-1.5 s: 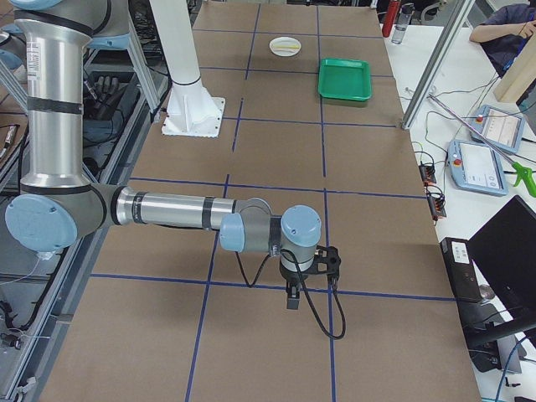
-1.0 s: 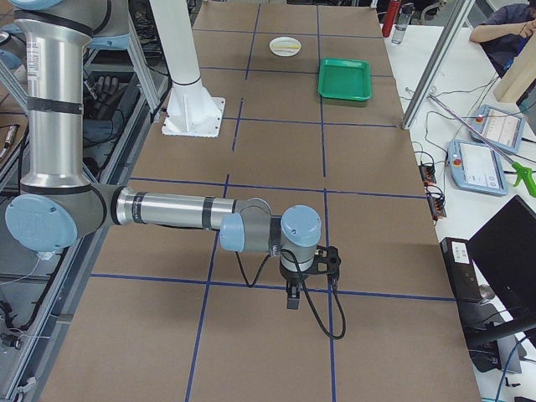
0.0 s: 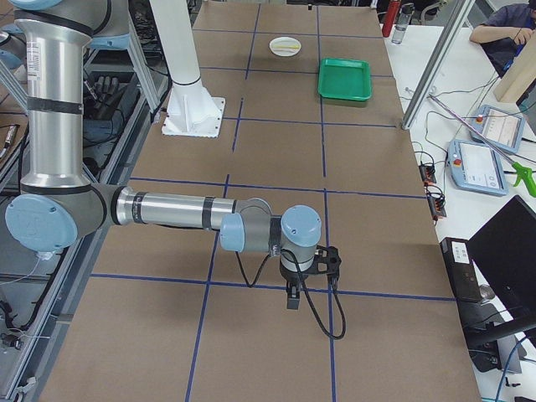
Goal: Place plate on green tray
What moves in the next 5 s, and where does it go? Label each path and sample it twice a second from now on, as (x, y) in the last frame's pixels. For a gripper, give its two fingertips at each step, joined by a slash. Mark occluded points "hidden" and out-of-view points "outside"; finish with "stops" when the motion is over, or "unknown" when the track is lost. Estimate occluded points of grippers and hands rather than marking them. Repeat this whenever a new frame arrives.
white plate with yellow utensil: (285, 46) (285, 46) (285, 46) (285, 46) (285, 46) (285, 46) (285, 46) (285, 46) (285, 46) (286, 46) (296, 44)
right gripper: (310, 10)/(310, 8) (304, 22)/(305, 19) (299, 34)/(300, 31) (294, 42)/(295, 40) (290, 41)/(291, 38) (289, 40)/(290, 38) (289, 40)/(290, 38) (288, 41)/(289, 39) (288, 41)/(289, 39) (289, 40)/(290, 39) (299, 38)/(299, 37)

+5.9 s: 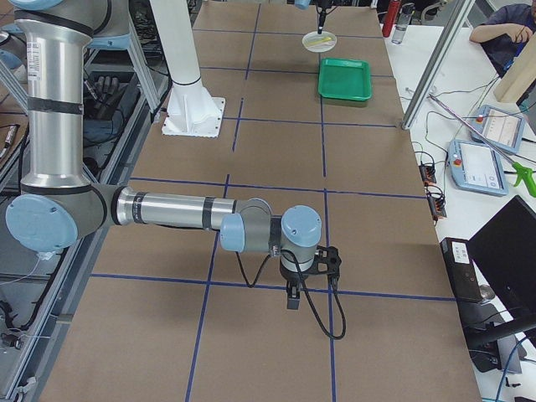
white plate with yellow utensil: (319, 41) (342, 58) (343, 67) (341, 74) (340, 79) stops
right gripper: (320, 34)/(320, 33) (341, 49)/(341, 48) (342, 57)/(342, 55) (341, 63)/(341, 61) (335, 60)/(335, 58) (323, 44)/(324, 42) (312, 28)/(312, 26) (298, 18)/(299, 17) outside outside outside

